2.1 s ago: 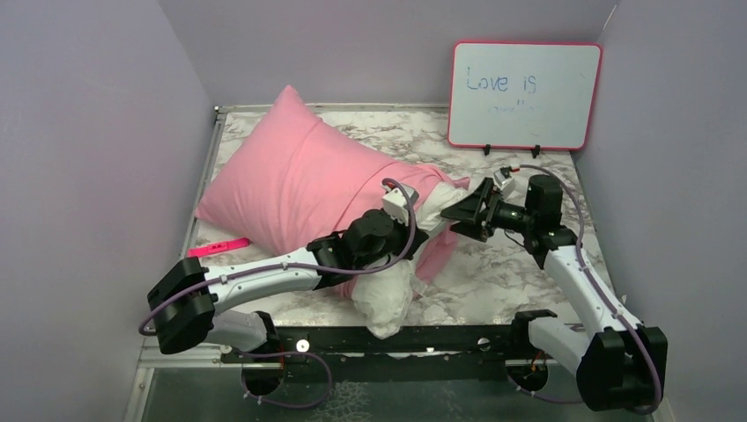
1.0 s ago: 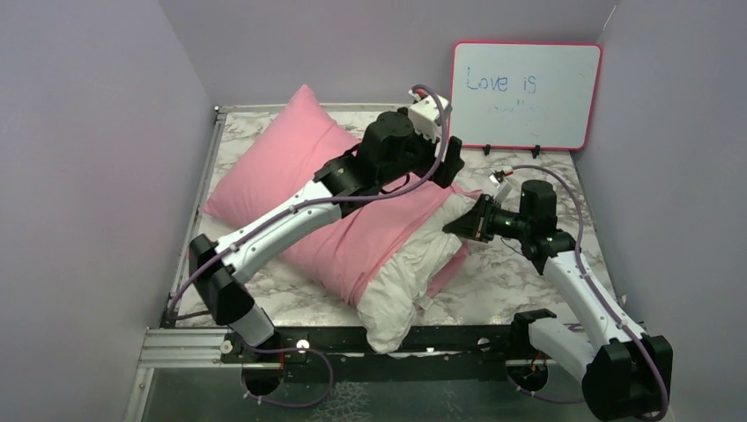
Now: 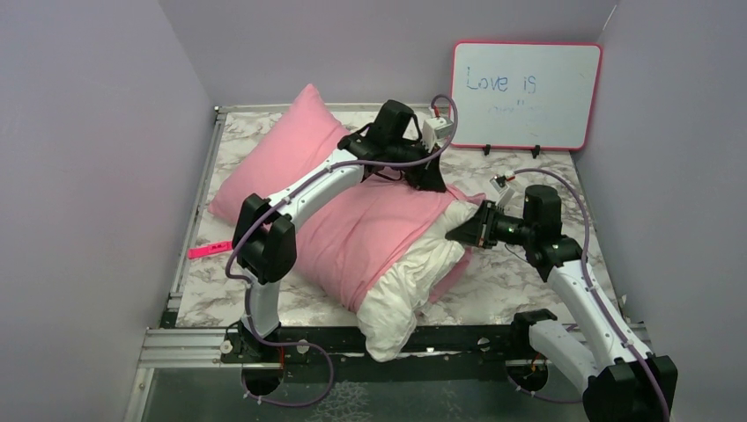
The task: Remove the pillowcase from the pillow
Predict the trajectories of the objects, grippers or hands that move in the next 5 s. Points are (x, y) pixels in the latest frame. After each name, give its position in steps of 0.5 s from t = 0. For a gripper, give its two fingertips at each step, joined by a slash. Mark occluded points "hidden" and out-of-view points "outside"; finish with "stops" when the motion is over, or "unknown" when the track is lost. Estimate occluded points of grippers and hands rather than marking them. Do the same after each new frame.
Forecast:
pink pillowcase: (335, 204) (329, 202) (331, 204) (330, 203) (328, 203) (323, 200) (324, 200) (327, 202) (329, 203) (328, 202) (321, 199)
robot's left gripper: (447, 190)/(447, 190) (421, 163)/(421, 163) (337, 127)/(337, 127) (412, 130)/(431, 147) (439, 174)/(442, 176) (431, 169)/(432, 170) (429, 166)/(430, 167) (422, 167)/(422, 167) (397, 145)/(409, 153) (436, 169)/(442, 178) (417, 157)/(417, 157)
robot's right gripper: (448, 234)/(449, 235) (459, 221)/(461, 221) (470, 215)/(471, 216) (460, 211)/(461, 211) (461, 211)/(462, 212) (462, 211)/(464, 212) (461, 213)/(463, 213) (467, 214)/(469, 215) (468, 215)/(470, 215) (467, 213)/(468, 213) (470, 208)/(472, 208)

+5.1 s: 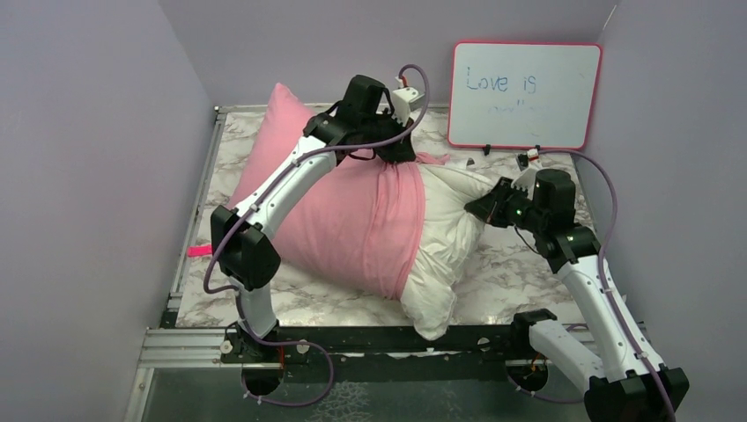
pink pillowcase: (320, 198) (324, 195) (330, 190) (329, 190) (328, 188) (327, 188) (318, 188) (319, 187) (319, 185) (322, 181) (327, 175)
white pillow: (353, 210) (353, 204) (355, 195) (353, 195) (353, 194) (353, 193) (356, 190) (356, 191) (355, 188) (355, 181) (356, 172)
robot's left gripper: (412, 155)/(412, 155) (391, 152)/(391, 152) (371, 125)/(394, 138) (406, 215)/(428, 234) (401, 222)/(427, 234) (412, 223)/(412, 223) (366, 215)/(367, 215) (375, 236)/(397, 243) (373, 264)/(393, 272) (398, 264)/(420, 272) (419, 233)/(437, 237)
robot's right gripper: (470, 206)/(471, 206) (469, 194)/(470, 195) (463, 167)/(491, 179) (455, 236)/(478, 246) (451, 252)/(452, 253) (458, 245)/(459, 246) (461, 226)/(462, 226) (451, 222)/(474, 233) (445, 263)/(455, 272) (450, 212)/(450, 212) (450, 207)/(450, 208)

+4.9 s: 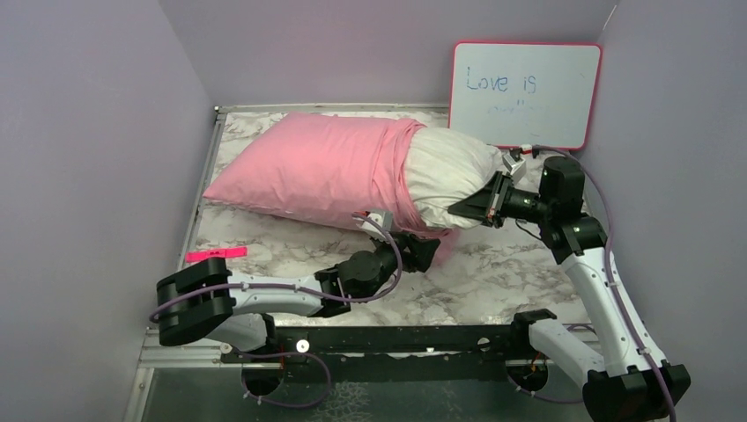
white pillow: (356, 173) (357, 171) (358, 171) (356, 172) (353, 173) (353, 176) (356, 185) (356, 186) (361, 187) (368, 187) (368, 187)
robot's left gripper: (417, 234)/(438, 239) (413, 225)/(413, 225) (426, 223)/(444, 230) (404, 222)/(404, 222) (357, 228)/(357, 228) (338, 230)/(363, 226) (375, 215)/(406, 222) (372, 210)/(372, 210) (309, 207)/(309, 207) (365, 216)/(386, 223) (399, 223)/(413, 227)
robot's right gripper: (450, 209)/(450, 209) (453, 202)/(453, 202) (453, 201)/(453, 201) (453, 201)/(453, 201) (458, 199)/(458, 199) (462, 209)/(462, 209) (459, 231)/(459, 231) (460, 232)/(460, 232) (474, 229)/(475, 229) stops

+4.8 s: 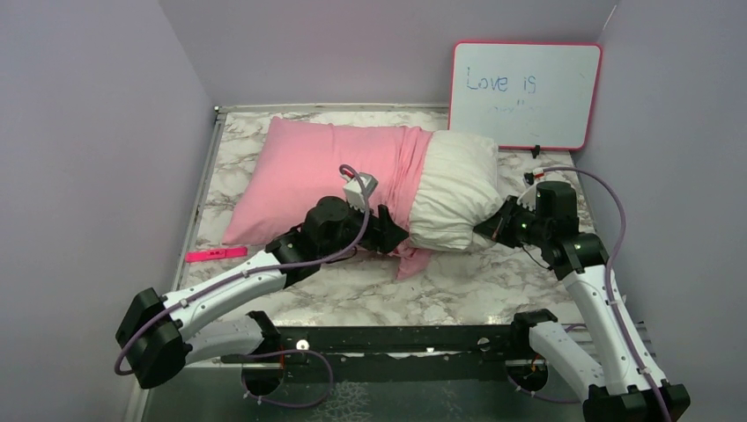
pink pillowcase: (330, 188) (330, 189) (319, 187) (312, 187) (309, 190) (314, 190) (315, 190) (298, 194) (292, 195) (287, 204) (284, 211)
white pillow: (368, 187) (369, 188) (365, 188) (364, 190) (361, 198) (356, 201) (356, 202) (352, 204) (351, 204) (345, 217) (341, 225)
robot's left gripper: (389, 224)/(408, 232) (394, 222)/(394, 222) (347, 215)/(347, 215) (364, 230)/(364, 230) (361, 245)/(361, 245) (364, 177)/(393, 181) (393, 175)/(402, 180) (344, 161)/(344, 161) (360, 170)/(360, 170) (358, 189)/(358, 189) (356, 184)/(365, 188)
robot's right gripper: (476, 229)/(477, 229) (480, 230)/(480, 230) (475, 230)/(476, 230) (487, 191)/(516, 200) (441, 175)/(457, 181) (431, 214)/(436, 215) (433, 215)/(437, 215) (430, 214)/(432, 214) (432, 181)/(442, 182) (420, 163)/(445, 163) (424, 175)/(424, 175)

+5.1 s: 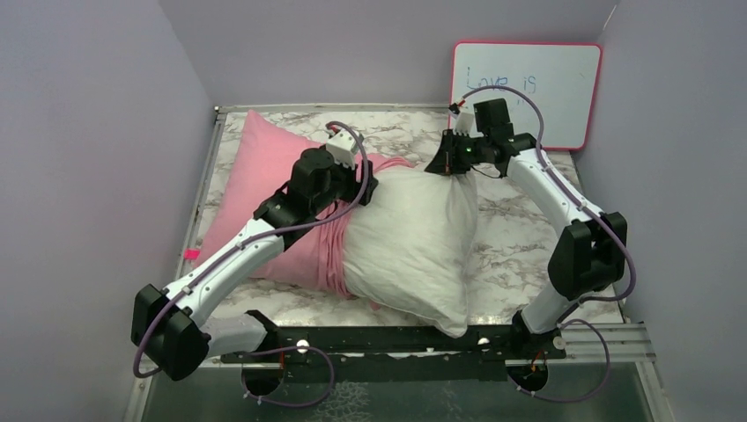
pink pillowcase: (285, 211) (293, 211) (296, 211) (303, 210) (304, 210) (305, 210) (307, 208) (305, 204) (302, 209) (302, 216) (301, 215)
white pillow: (342, 225) (350, 225) (354, 224) (363, 220) (363, 220) (364, 220) (369, 218) (372, 213) (367, 212) stops
robot's left gripper: (353, 171)/(377, 180) (384, 134)/(409, 147) (398, 152)/(398, 152) (379, 139)/(381, 141) (385, 136)/(404, 145) (390, 151)/(392, 152) (365, 145)/(365, 145) (351, 139)/(351, 139) (354, 142)/(354, 142) (364, 140)/(364, 140) (363, 140)/(363, 140)
robot's right gripper: (425, 173)/(425, 173) (431, 167)/(431, 167) (441, 163)/(442, 163) (452, 156)/(452, 156) (449, 158)/(450, 158) (450, 158)/(450, 158) (468, 153)/(468, 153) (464, 149)/(469, 149) (438, 128)/(467, 122) (401, 132)/(416, 122) (385, 164)/(392, 154)

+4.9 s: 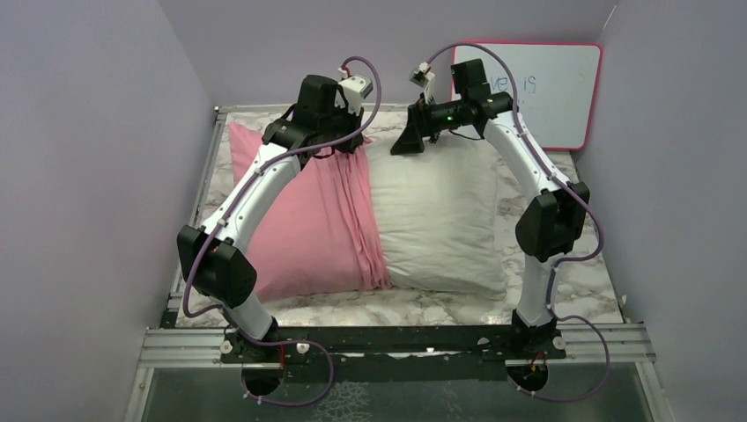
pink pillowcase: (301, 217) (301, 211) (302, 204) (302, 198) (311, 197) (305, 193) (306, 187) (315, 178) (323, 170) stops
white pillow: (364, 216) (367, 214) (371, 212) (373, 210) (380, 210) (378, 205) (379, 202) (384, 199) (390, 195) stops
robot's left gripper: (363, 140)/(363, 140) (355, 139)/(355, 139) (339, 135)/(339, 135) (343, 125)/(365, 131) (362, 137)/(374, 141) (342, 133)/(342, 133) (330, 129)/(343, 131) (318, 146)/(343, 149) (343, 202)/(366, 203) (363, 202)/(368, 202) (364, 202)/(364, 202)
robot's right gripper: (389, 153)/(399, 141) (392, 155)/(392, 155) (404, 147)/(404, 147) (411, 147)/(412, 146) (414, 148)/(415, 148) (414, 144)/(414, 144) (416, 141)/(417, 141) (428, 138)/(433, 137) (420, 141)/(439, 135) (401, 225)/(418, 210) (391, 235)/(411, 213)

